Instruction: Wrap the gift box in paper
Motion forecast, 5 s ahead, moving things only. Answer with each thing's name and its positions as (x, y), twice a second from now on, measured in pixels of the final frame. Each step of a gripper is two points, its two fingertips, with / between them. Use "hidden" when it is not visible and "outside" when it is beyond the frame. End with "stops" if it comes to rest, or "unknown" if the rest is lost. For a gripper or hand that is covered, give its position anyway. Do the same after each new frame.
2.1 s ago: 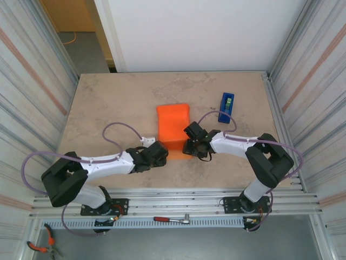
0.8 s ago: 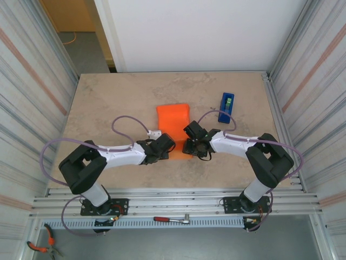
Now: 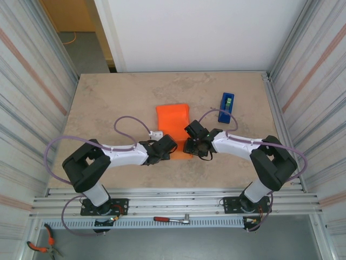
robot's left gripper: (161, 151)/(161, 151) (162, 151)/(162, 151) (162, 152)/(162, 152) (163, 152)/(163, 152) (164, 153)/(164, 153) (158, 136)/(168, 137) (162, 121)/(174, 130) (167, 128)/(176, 140) stops
robot's right gripper: (187, 149)/(194, 151) (188, 151)/(192, 152) (190, 154)/(191, 154) (186, 154)/(195, 155) (188, 147)/(197, 149) (189, 147)/(198, 149) (199, 146)/(210, 151) (198, 144)/(207, 149) (193, 149)/(201, 154) (191, 150)/(198, 153) (193, 151)/(193, 151)

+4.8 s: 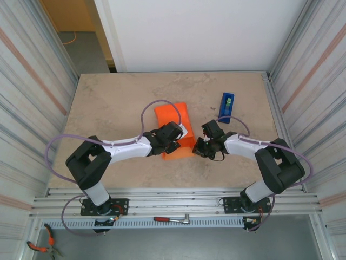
robot's left gripper: (166, 131)/(174, 142) (166, 130)/(174, 141) (167, 131)/(175, 142) (167, 131)/(175, 142) (167, 131)/(175, 142) (171, 130)/(178, 142) (159, 127)/(173, 135) (143, 140)/(158, 142) (144, 144)/(162, 142) (147, 144)/(163, 138) (149, 144)/(164, 134)
robot's right gripper: (194, 152)/(195, 152) (189, 149)/(189, 149) (182, 148)/(183, 148) (181, 147)/(187, 150) (193, 143)/(194, 143) (186, 145)/(186, 146) (181, 148)/(181, 148) (180, 147)/(180, 148) (184, 146)/(184, 147) (180, 150)/(180, 150) (181, 154)/(181, 154)

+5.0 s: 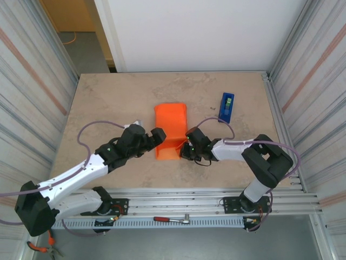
robot's left gripper: (149, 144)/(164, 135) (156, 135)/(168, 123) (162, 124)/(172, 110) (164, 118)/(172, 103) (163, 116)/(171, 101) (147, 140)/(160, 129) (142, 155)/(156, 148) (148, 155)/(156, 153) (151, 153)/(159, 151) (154, 154)/(162, 153) (154, 153)/(157, 152)
robot's right gripper: (181, 154)/(181, 154) (180, 155)/(180, 155) (179, 150)/(180, 151) (179, 149)/(179, 149) (177, 147)/(177, 147) (176, 148)/(176, 148) (177, 150)/(177, 150) (182, 147)/(183, 147) (181, 147)/(181, 147) (181, 149)/(181, 149) (181, 151)/(181, 151)

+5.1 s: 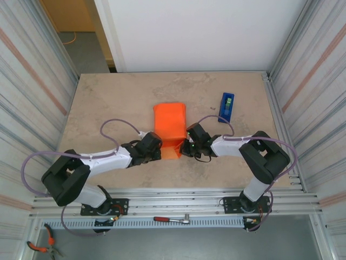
robot's left gripper: (156, 152)/(157, 152) (152, 150)/(159, 149) (140, 152)/(144, 150) (145, 153)/(147, 152) (145, 153)/(147, 152) (150, 152)/(152, 151) (158, 150)/(160, 150) (162, 147)/(164, 146) (165, 147)/(166, 147) (165, 142)/(168, 142) (154, 140)/(158, 140)

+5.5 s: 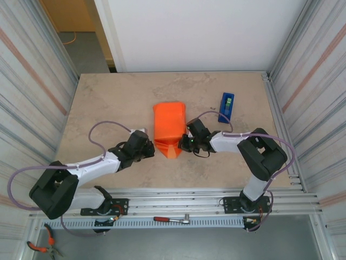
robot's left gripper: (152, 147)/(153, 147) (160, 149)/(161, 149) (162, 146)/(163, 146) (163, 147)/(163, 147) (163, 142)/(164, 142) (162, 146)/(162, 146) (164, 149)/(164, 149) (168, 151)/(168, 151) (169, 151)/(169, 151) (169, 154)/(169, 154) (168, 149)/(169, 149)

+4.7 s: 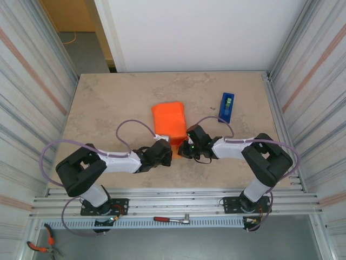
robot's left gripper: (169, 155)/(169, 155) (164, 146)/(170, 147) (147, 143)/(165, 144) (140, 146)/(159, 147) (140, 147)/(159, 147) (140, 148)/(159, 149) (140, 152)/(158, 153) (142, 153)/(160, 154) (143, 155)/(161, 155) stops
robot's right gripper: (179, 152)/(179, 152) (184, 147)/(192, 149) (184, 148)/(191, 150) (181, 150)/(186, 152) (181, 150)/(184, 151) (182, 151)/(183, 151) (183, 150)/(183, 150) (183, 149)/(187, 151) (183, 150)/(188, 152) (183, 149)/(187, 151) (182, 147)/(186, 149)

